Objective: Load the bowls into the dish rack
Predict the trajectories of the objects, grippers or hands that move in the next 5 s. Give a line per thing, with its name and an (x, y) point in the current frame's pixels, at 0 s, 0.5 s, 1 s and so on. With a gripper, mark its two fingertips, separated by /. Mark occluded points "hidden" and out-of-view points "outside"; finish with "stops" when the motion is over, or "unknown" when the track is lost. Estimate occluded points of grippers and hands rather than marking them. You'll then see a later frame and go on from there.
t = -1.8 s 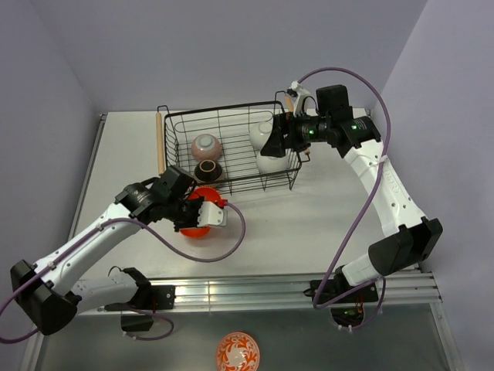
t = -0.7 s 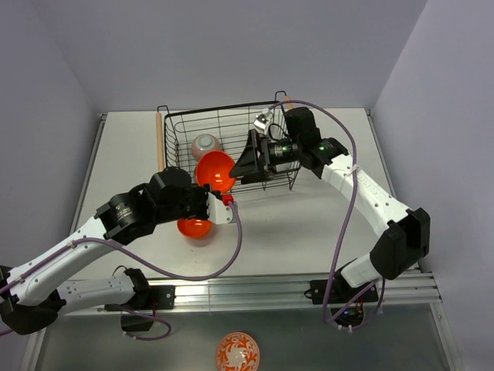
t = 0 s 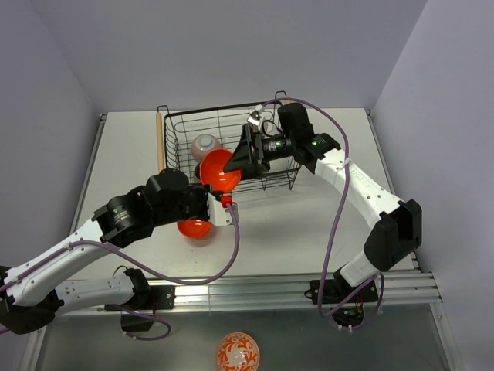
orange bowl: (220, 171) (222, 173) (223, 174) (224, 174) (243, 142) (254, 119) (239, 123) hidden hidden hidden hidden
robot's left gripper: (223, 194)/(223, 194) (225, 196)/(225, 196) (226, 196)/(226, 196) (224, 187)/(226, 203) (222, 170)/(231, 203) (200, 130)/(221, 148) (187, 130)/(207, 142) (180, 133)/(200, 143) (173, 132)/(194, 142) stops
robot's right gripper: (223, 170)/(234, 178) (223, 170)/(233, 177) (223, 171)/(230, 176) (224, 171)/(231, 175) (241, 142)/(252, 140) (252, 118)/(264, 103) (237, 128)/(241, 109) (237, 134)/(237, 116) (236, 137)/(235, 120) (233, 138)/(231, 121) (235, 143)/(233, 126)

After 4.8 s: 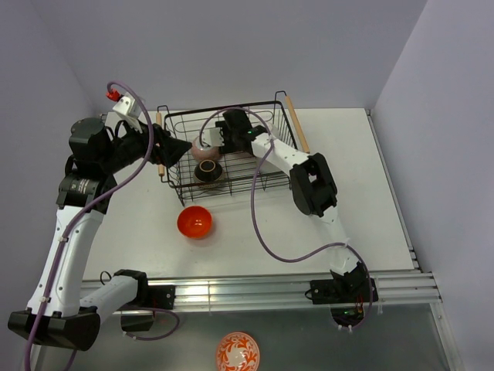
orange bowl: (194, 222) (194, 222) (194, 222) (194, 222) (194, 222) (194, 222) (194, 222) (194, 222) (202, 224) (219, 220) (234, 190)
robot's left gripper: (170, 133)/(191, 143) (171, 133)/(191, 143) (170, 133)/(191, 143) (170, 133)/(190, 142) (170, 136)/(190, 148) (178, 188)/(185, 213) (190, 226)/(187, 248) (196, 224)/(192, 242) (195, 239)/(194, 245) (217, 239)/(217, 240) (238, 208)/(237, 209)
robot's right gripper: (235, 143)/(233, 126) (236, 144)/(233, 126) (237, 148)/(233, 125) (237, 155)/(233, 134) (227, 131)/(228, 108) (250, 99)/(269, 73) (276, 131)/(296, 114) (275, 141)/(293, 127) (271, 148)/(289, 137) (271, 160)/(286, 152) (268, 159)/(278, 153)

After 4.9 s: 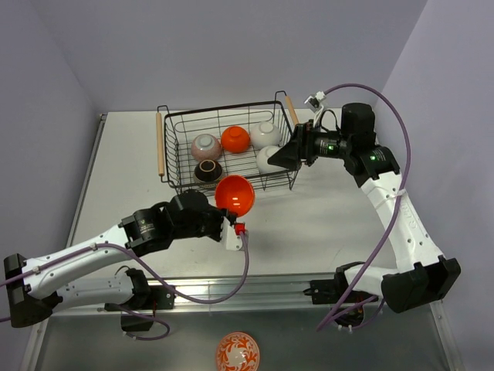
orange bowl: (235, 196) (234, 174) (235, 173) (234, 169) (233, 167) (242, 159) (250, 145) (255, 130) (241, 144) hidden hidden
robot's left gripper: (237, 215)/(237, 216) (241, 192)/(241, 193) (242, 190)/(242, 191) (243, 187)/(243, 188) (243, 184)/(244, 190) (239, 178)/(245, 199) (214, 147)/(233, 170) (180, 129)/(207, 138) (169, 130)/(196, 135) (165, 133)/(191, 138) (162, 132)/(187, 137)
robot's right gripper: (269, 159)/(280, 153) (255, 159)/(264, 160) (242, 170)/(249, 169) (241, 173)/(246, 171) (241, 171)/(245, 169) (247, 161)/(252, 159) (257, 132)/(269, 125) (249, 140)/(261, 124) (245, 155)/(250, 136) (242, 157)/(243, 138) (243, 158)/(243, 140)

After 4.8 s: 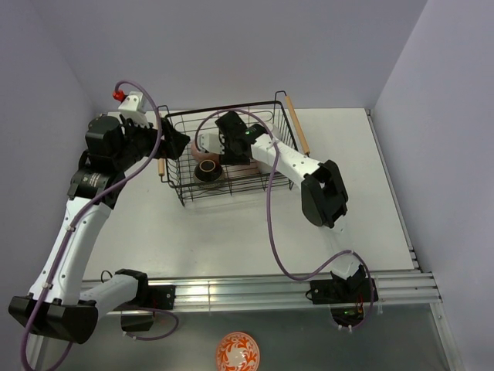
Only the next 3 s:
robot's right gripper: (243, 158)/(242, 139) (242, 163)/(242, 144) (242, 164)/(241, 146) (241, 165)/(240, 147) (243, 178)/(240, 154) (234, 162)/(234, 136) (245, 114)/(260, 90)

